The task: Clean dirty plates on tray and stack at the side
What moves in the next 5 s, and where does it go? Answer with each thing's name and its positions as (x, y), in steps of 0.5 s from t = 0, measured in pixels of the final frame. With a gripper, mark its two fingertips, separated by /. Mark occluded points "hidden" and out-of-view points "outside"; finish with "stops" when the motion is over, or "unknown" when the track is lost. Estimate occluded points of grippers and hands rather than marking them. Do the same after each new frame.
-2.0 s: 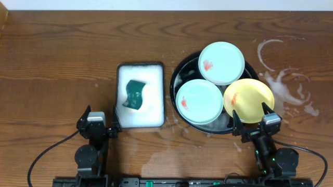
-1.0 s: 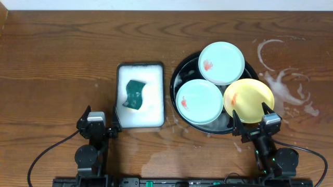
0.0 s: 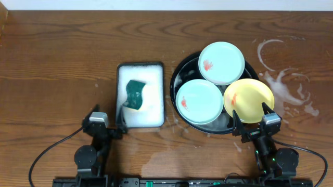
robot's left gripper: (101, 105)/(122, 106) (132, 111)/(149, 133) (126, 105)/(142, 109) (119, 114)/(138, 109) (107, 92)/(129, 84) (119, 88)/(139, 85) (124, 90)/(143, 89) (128, 93)/(141, 93) (127, 94)/(142, 94) (123, 98)/(142, 97) (125, 100)/(140, 100)

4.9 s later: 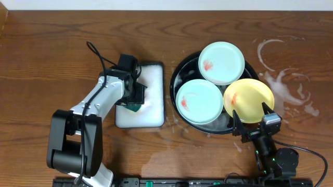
robot's left gripper: (125, 100)/(140, 99) (132, 101)/(135, 101) (133, 95)/(145, 93) (127, 100)/(144, 97) (127, 107)/(144, 104) (127, 110)/(146, 108) (137, 105)/(138, 105) (130, 92)/(149, 91) (126, 89)/(146, 88) (129, 90)/(144, 88) (133, 93)/(138, 93)

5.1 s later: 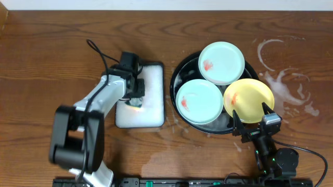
green and yellow sponge: (135, 94) (131, 78) (136, 80) (134, 73) (135, 82) (141, 86) (141, 87) (141, 84) stops
robot's left gripper: (133, 91)/(137, 90) (128, 72)/(132, 71) (134, 82)/(138, 82) (130, 64)/(134, 63) (133, 79)/(136, 76) (144, 83)/(146, 80) (140, 87)/(140, 83) (144, 85)/(144, 81) stops

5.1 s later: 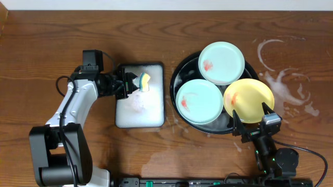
green and yellow sponge: (142, 82) (139, 84) (134, 90) (128, 70) (126, 74) (126, 66) (142, 70) (180, 81) (201, 94) stops
robot's left gripper: (144, 85)/(143, 81) (138, 89)/(139, 85) (135, 85)/(138, 83) (123, 56)/(127, 56) (123, 62)/(127, 62) (130, 80)/(133, 80) (134, 59)/(138, 59) (190, 78)/(194, 79) (198, 92)/(203, 92) (202, 91)/(208, 90) (196, 92)/(210, 93)

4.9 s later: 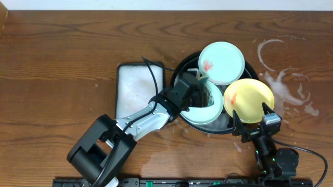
robot's left gripper: (197, 93)/(210, 93) (183, 79)/(202, 82) (179, 91)/(199, 96) (152, 87)/(175, 91) (149, 94)/(174, 98) (148, 97)/(173, 101) (148, 97)/(173, 101) (149, 97)/(174, 100) (149, 96)/(174, 99) (150, 97)/(175, 99) (150, 99)/(175, 101)
robot's right gripper: (234, 110)/(261, 104) (234, 110)/(261, 104) (234, 110)/(261, 104) (234, 110)/(261, 104) (234, 110)/(261, 104) (231, 119)/(245, 103) (259, 100)/(284, 96) (235, 55)/(260, 57) (208, 74)/(231, 75) (209, 92)/(220, 89) (214, 93)/(224, 90)

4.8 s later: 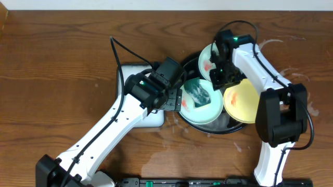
robot's left gripper: (151, 98)/(175, 100) (151, 99)/(175, 101) (151, 98)/(176, 99) (153, 99)/(177, 100) (159, 97)/(183, 98) (171, 93)/(193, 90) (181, 95)/(198, 89) (191, 93)/(206, 89) (186, 93)/(199, 88) (188, 94)/(196, 90) (188, 96)/(193, 93)
robot's right gripper: (215, 89)/(226, 87) (211, 93)/(221, 90) (213, 96)/(219, 94) (217, 96)/(219, 95) stops

